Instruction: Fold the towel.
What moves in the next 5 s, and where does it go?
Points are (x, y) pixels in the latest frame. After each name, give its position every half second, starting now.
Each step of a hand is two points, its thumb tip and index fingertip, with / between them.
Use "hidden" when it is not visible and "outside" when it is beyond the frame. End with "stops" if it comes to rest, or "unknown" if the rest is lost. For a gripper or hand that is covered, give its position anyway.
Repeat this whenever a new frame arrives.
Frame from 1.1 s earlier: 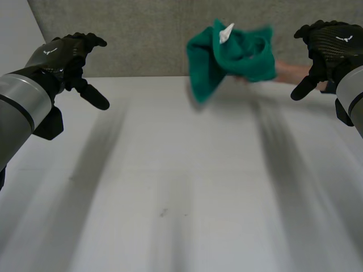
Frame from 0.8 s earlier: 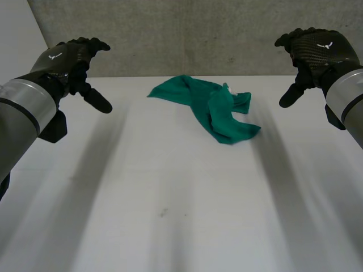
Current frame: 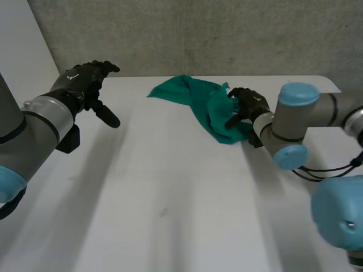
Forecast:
green towel: (207, 107) (213, 66) (214, 78) (210, 105) (175, 154) (176, 126) (171, 52) (174, 106) (179, 145) (180, 152) (182, 150)
left robot hand: (118, 125)/(119, 70) (126, 131)/(126, 80) (168, 143)/(164, 102) (109, 98)/(110, 81) (120, 110)/(127, 89) (123, 82)/(130, 68) (115, 14)/(118, 11) (121, 113)/(127, 89) (113, 170)/(121, 136) (114, 192)/(119, 171) (111, 174)/(116, 159)
right robot hand: (226, 126)/(228, 96) (238, 10)/(230, 0) outside (301, 31)/(294, 21) (264, 139)/(247, 106) (254, 95)/(236, 64) (250, 16)/(240, 11) (230, 109)/(220, 91) (230, 162)/(220, 147) (229, 172)/(221, 159) (241, 170)/(231, 153)

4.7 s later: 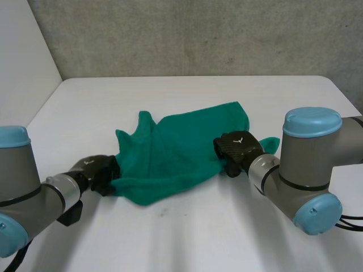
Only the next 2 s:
left robot hand: (113, 192)/(119, 176) (109, 162)/(113, 148) (105, 138)/(108, 125) (103, 140)/(106, 127) (102, 142)/(104, 129)
right robot hand: (229, 171)/(221, 158) (249, 169)/(239, 150) (265, 168)/(253, 145) (265, 176)/(254, 155) (265, 184)/(255, 166)

